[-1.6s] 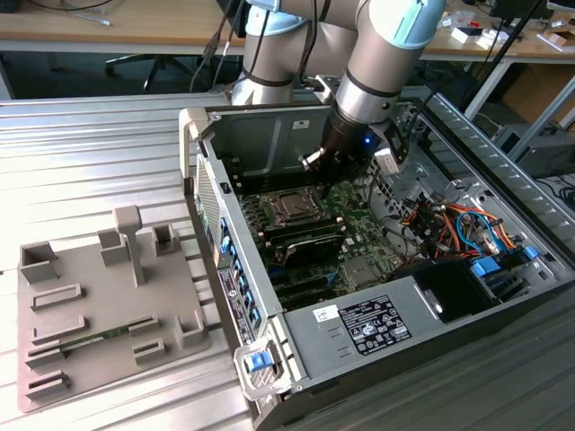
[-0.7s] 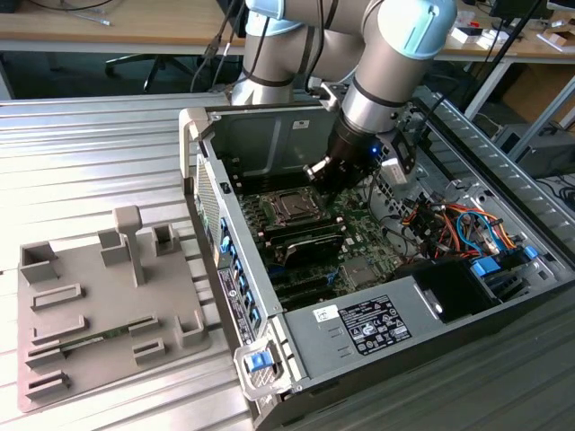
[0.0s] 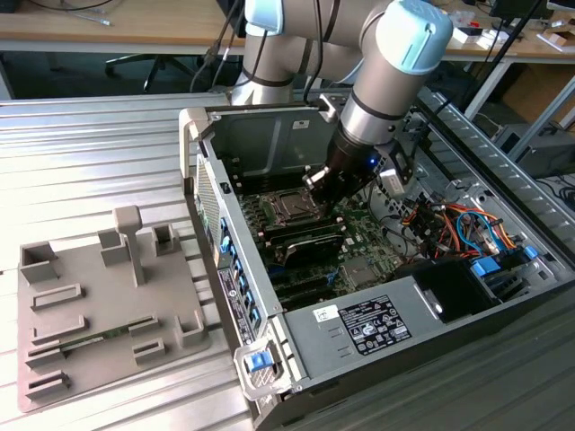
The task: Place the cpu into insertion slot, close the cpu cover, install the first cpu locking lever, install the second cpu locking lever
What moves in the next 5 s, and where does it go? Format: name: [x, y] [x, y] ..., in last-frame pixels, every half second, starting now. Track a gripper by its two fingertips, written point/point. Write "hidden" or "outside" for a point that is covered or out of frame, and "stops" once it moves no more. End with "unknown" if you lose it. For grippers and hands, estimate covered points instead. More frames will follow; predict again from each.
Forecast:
metal cpu locking lever: [329, 206] [328, 206] [327, 206] [326, 206] [323, 206] [319, 206] [317, 207] [314, 207] [309, 210] [305, 213] [303, 215]
gripper: [327, 207]/[327, 207] [326, 209]/[326, 209] [326, 211]/[325, 211] [324, 212]/[324, 212] [320, 213]/[320, 213] [317, 214]/[317, 214] [314, 214]/[314, 215] [311, 215]/[311, 215] [303, 217]/[302, 218] [297, 219]/[296, 219] [291, 220]/[290, 220]

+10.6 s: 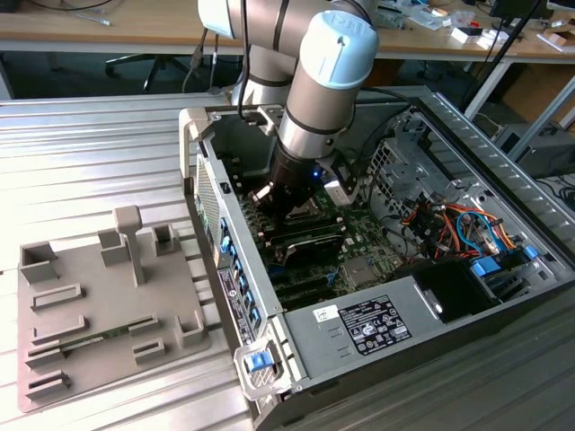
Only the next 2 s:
gripper: [281, 219]/[280, 219] [280, 219]/[280, 219] [281, 220]/[281, 220] [282, 217]/[282, 217] [293, 214]/[293, 214]

